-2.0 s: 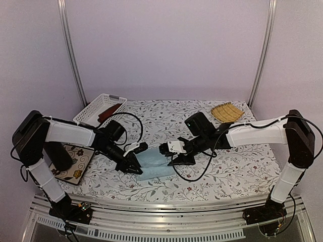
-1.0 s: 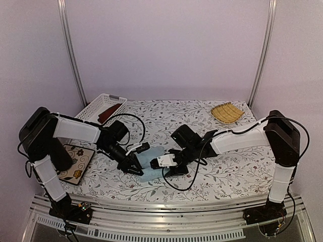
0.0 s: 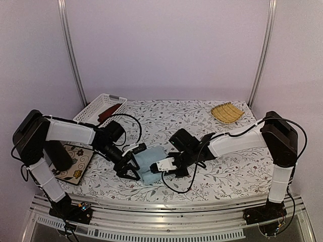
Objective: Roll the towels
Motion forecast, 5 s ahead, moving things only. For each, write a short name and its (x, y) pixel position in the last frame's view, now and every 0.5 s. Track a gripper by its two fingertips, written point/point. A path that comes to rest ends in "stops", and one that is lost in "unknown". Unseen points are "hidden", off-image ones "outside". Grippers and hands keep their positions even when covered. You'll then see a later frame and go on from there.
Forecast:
light blue towel: (153, 164) (166, 163) (166, 166) (165, 170) (165, 172) (166, 172) (166, 172) (166, 171) (165, 171) (165, 170) (164, 168)
robot's left gripper: (139, 169)/(139, 179) (139, 159)/(142, 168) (137, 150)/(145, 158) (134, 151)/(142, 166) (141, 170)/(146, 192) (147, 173)/(151, 194) (155, 175)/(156, 192) (156, 178)/(157, 188) (156, 179)/(157, 186) (156, 177)/(156, 184) (158, 175)/(158, 180)
robot's right gripper: (165, 174)/(165, 172) (184, 170)/(184, 168) (176, 175)/(176, 173) (173, 179)/(173, 177) (171, 183)/(171, 181) (170, 183)/(170, 181) (170, 183)/(170, 181) (170, 183)/(170, 181) (172, 183)/(171, 176) (179, 163)/(179, 153) (183, 167)/(183, 155)

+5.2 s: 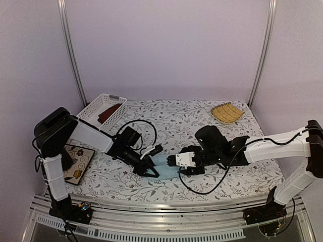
robot's left gripper: (157, 172)/(158, 176) (157, 171)/(157, 173) (157, 171)/(157, 173) (155, 168)/(156, 172) (146, 159)/(149, 168) (136, 152)/(141, 166) (146, 157)/(149, 175) (151, 156)/(154, 173) (152, 163)/(153, 176) (156, 168)/(156, 173) (155, 165)/(155, 170)
robot's right gripper: (178, 172)/(176, 158) (173, 177)/(171, 164) (170, 172)/(170, 166) (169, 172)/(169, 169) (170, 172)/(169, 169) (168, 170)/(167, 168) (168, 169)/(168, 166) (168, 170)/(168, 168) (168, 170)/(168, 168) (170, 171)/(169, 166) (178, 159)/(178, 152)

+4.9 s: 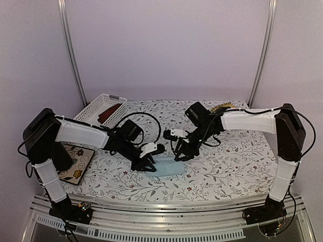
light blue towel: (165, 166) (165, 165) (165, 163) (165, 163) (166, 163) (170, 164) (178, 164) (181, 162) stops
robot's left gripper: (155, 166)/(155, 171) (156, 163)/(156, 166) (156, 163)/(157, 163) (156, 163)/(157, 163) (156, 164)/(157, 163) (163, 168)/(166, 167) (169, 169)/(174, 167) (173, 168)/(177, 166) (174, 168)/(177, 165) (175, 168)/(179, 164) (173, 169)/(179, 162)
robot's right gripper: (176, 160)/(176, 153) (185, 159)/(185, 151) (176, 165)/(175, 155) (173, 170)/(172, 159) (170, 166)/(172, 155) (174, 153)/(191, 140) (196, 159)/(211, 163) (193, 159)/(205, 169) (185, 161)/(193, 169) (182, 162)/(184, 165) (183, 162)/(185, 164)

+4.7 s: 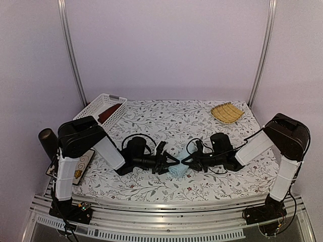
light blue towel: (182, 160) (182, 160) (181, 158) (180, 157) (180, 157) (180, 156) (179, 156) (178, 156) (162, 133) (129, 106) (108, 103)
robot's left gripper: (175, 168)/(179, 163) (169, 168)/(178, 162) (154, 157)/(170, 156) (153, 156)/(168, 155) (165, 156)/(175, 153) (171, 157)/(178, 153) (173, 157)/(177, 155) (175, 158)/(175, 157) (164, 133)/(164, 132) (124, 103)/(125, 103) (102, 104)/(103, 103)
robot's right gripper: (183, 162)/(184, 164) (183, 162)/(185, 163) (182, 159)/(184, 160) (183, 159)/(184, 160) (183, 159)/(184, 160) (182, 157)/(183, 158) (181, 157)/(182, 157) (178, 155)/(184, 160) (189, 132)/(196, 138) (192, 139)/(200, 145) (193, 143)/(201, 148)

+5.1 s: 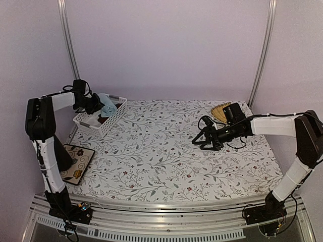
light blue towel: (106, 105) (110, 109) (125, 112) (137, 116) (147, 101) (136, 102) (131, 104) (128, 109) (128, 115) (129, 119) (129, 119)
white plastic basket: (101, 114) (102, 115) (117, 117) (126, 122) (130, 123) stops
dark red rolled towel: (109, 113) (111, 114) (125, 117) (136, 121) (140, 121) stops
robot's left gripper: (103, 106)/(104, 106) (108, 112)/(108, 112) (123, 115)/(123, 114) (134, 119)/(135, 118) (143, 101)/(143, 100) (131, 96)/(132, 95) (128, 105)/(128, 105) (125, 108)/(127, 109) (126, 115)/(128, 116) (125, 118)/(130, 119) (122, 115)/(128, 116)
robot's right gripper: (193, 143)/(201, 148) (193, 143)/(201, 148) (193, 143)/(201, 149) (193, 144)/(201, 149) (194, 148)/(203, 153) (195, 147)/(203, 152) (196, 149)/(204, 153) (195, 152)/(203, 156) (192, 151)/(201, 156) stops

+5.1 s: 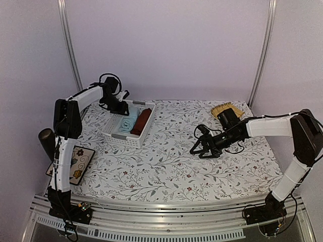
robot's left gripper: (122, 113)/(128, 115) (126, 110)/(131, 111) (132, 121)/(134, 121) (127, 130)/(129, 129) (128, 114)/(131, 112) (137, 111)/(140, 109) (132, 117)/(136, 116) (130, 112)/(134, 111) (130, 106)/(134, 104) (131, 126)/(134, 125) (124, 125)/(128, 123)

